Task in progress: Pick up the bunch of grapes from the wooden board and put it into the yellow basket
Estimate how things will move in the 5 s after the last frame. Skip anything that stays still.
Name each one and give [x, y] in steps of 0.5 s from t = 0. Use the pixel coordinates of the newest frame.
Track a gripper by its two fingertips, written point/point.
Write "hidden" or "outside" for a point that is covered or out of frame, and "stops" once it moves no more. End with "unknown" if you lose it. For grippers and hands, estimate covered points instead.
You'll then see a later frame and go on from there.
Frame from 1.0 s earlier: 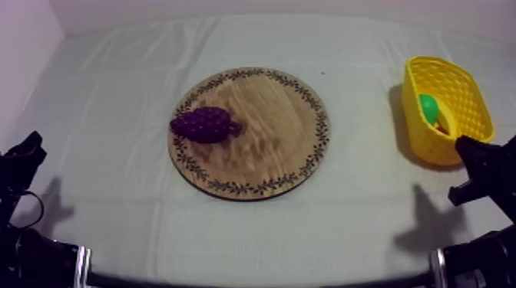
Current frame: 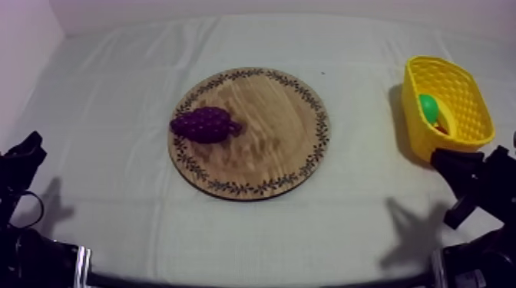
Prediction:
purple grape bunch: [205, 126] [205, 126] [205, 126] [205, 126] [205, 126] [205, 126] [205, 126] [205, 126] [205, 126] [207, 119] [215, 88]
robot's right gripper: [439, 157]/[439, 156] [443, 97]/[443, 96] [389, 14]/[389, 14] [283, 16]/[284, 16] [225, 33]/[225, 32] [216, 69]/[223, 11] [214, 109]/[220, 45] [210, 136]/[215, 82] [207, 147]/[212, 97] [207, 143]/[211, 107] [204, 127]/[210, 94]

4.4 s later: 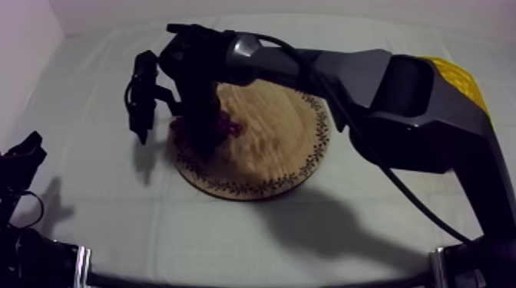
purple grape bunch: [205, 126] [214, 94] [223, 63] [231, 32] [321, 10] [414, 18] [443, 44] [458, 70] [453, 97] [448, 119] [445, 120]
robot's right gripper: [208, 146]/[213, 105] [205, 136]/[210, 103] [209, 91]/[217, 54] [236, 52]/[247, 12] [317, 30]/[336, 0] [406, 36]/[428, 17] [453, 51]/[476, 39] [446, 79]/[470, 69] [433, 99]/[465, 87] [439, 90]/[474, 76] [454, 93]/[475, 83]

